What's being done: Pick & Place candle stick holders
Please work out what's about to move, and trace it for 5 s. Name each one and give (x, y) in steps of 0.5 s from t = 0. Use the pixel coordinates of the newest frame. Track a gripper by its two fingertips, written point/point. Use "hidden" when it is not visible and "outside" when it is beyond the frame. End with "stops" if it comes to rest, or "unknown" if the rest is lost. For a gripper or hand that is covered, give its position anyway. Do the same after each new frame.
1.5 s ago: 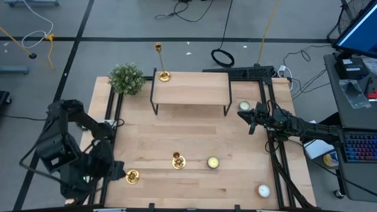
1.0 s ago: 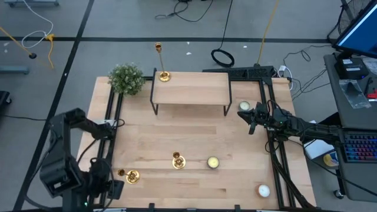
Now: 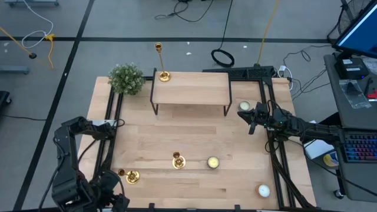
robot's left gripper: (114, 196)/(125, 202) (110, 197)/(121, 202) (119, 198)/(130, 203) (120, 190)/(131, 195) (123, 187)/(133, 192) (119, 190)/(129, 196) (120, 191)/(129, 197) (121, 186)/(130, 193) (122, 184)/(131, 190) (123, 173)/(132, 179) (125, 165)/(133, 171)

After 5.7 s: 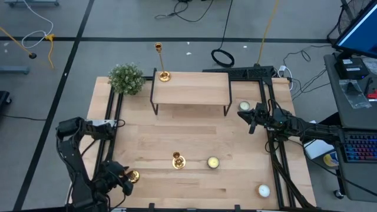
tall gold candlestick holder: (129, 175) (134, 173) (141, 145) (148, 118) (154, 90) (160, 81) (161, 88) (166, 102) (167, 130) (169, 148) (173, 149)
robot's left gripper: (128, 165)/(133, 169) (131, 166)/(133, 168) (137, 154)/(139, 156) (143, 112)/(145, 114) (155, 82)/(158, 85) (165, 68)/(168, 72) (166, 63)/(169, 67) (170, 64)/(171, 65) (164, 67)/(165, 67) (165, 73)/(165, 74) (166, 82)/(166, 83)

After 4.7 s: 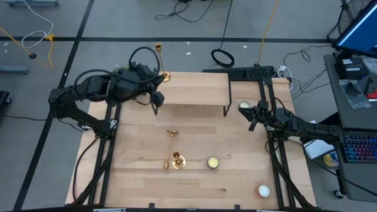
tall gold candlestick holder: (170, 148) (174, 149) (179, 151) (180, 151) stops
robot's left gripper: (165, 75)/(166, 76) (166, 91)/(166, 91) (165, 113)/(165, 114) (166, 122)/(166, 122) (165, 124)/(166, 125) (171, 131)/(171, 132) (171, 125)/(171, 126) (171, 125)/(171, 126) (171, 130)/(170, 131) (167, 126)/(166, 126) (172, 127)/(171, 128)

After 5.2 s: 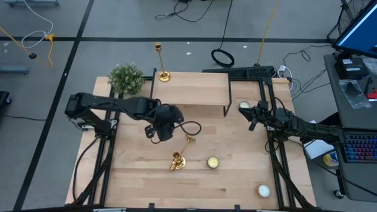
robot's left gripper: (174, 129)/(173, 130) (180, 135)/(179, 135) (183, 141)/(182, 141) (186, 146)/(185, 146) (187, 146)/(186, 146) (188, 143)/(187, 143) (188, 144)/(187, 144) (189, 145)/(188, 145) (190, 142)/(186, 143) (188, 145)/(185, 145) (188, 145)/(185, 145)

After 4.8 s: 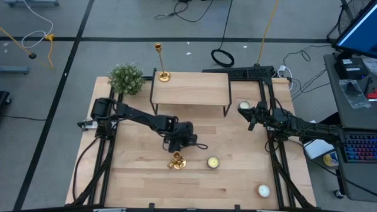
tall gold candlestick holder: (181, 151) (181, 151) (184, 149) (185, 148) (185, 146) (180, 142) (175, 135) (177, 121) (179, 97) (176, 78) (171, 79)
short gold candlestick holder: (179, 161) (179, 160) (183, 163) (188, 165) (193, 167) stops
robot's left gripper: (189, 145)/(186, 145) (188, 146)/(185, 146) (185, 146)/(185, 146) (184, 144)/(184, 144) (185, 139)/(184, 139) (177, 138)/(177, 139) (168, 134)/(167, 135) (168, 125)/(168, 125) (178, 98)/(178, 98) (177, 80)/(177, 80) (169, 80)/(169, 80)

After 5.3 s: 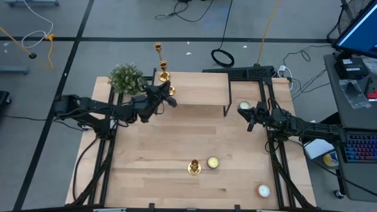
tall gold candlestick holder: (167, 79) (168, 77) (166, 77) (163, 77) (161, 81) stops
robot's left gripper: (170, 81)/(170, 81) (171, 79)/(171, 79) (168, 77)/(168, 78) (164, 78)/(165, 78) (163, 79)/(165, 79) (162, 78)/(164, 79) (160, 76)/(163, 77) (157, 73)/(160, 74) stops

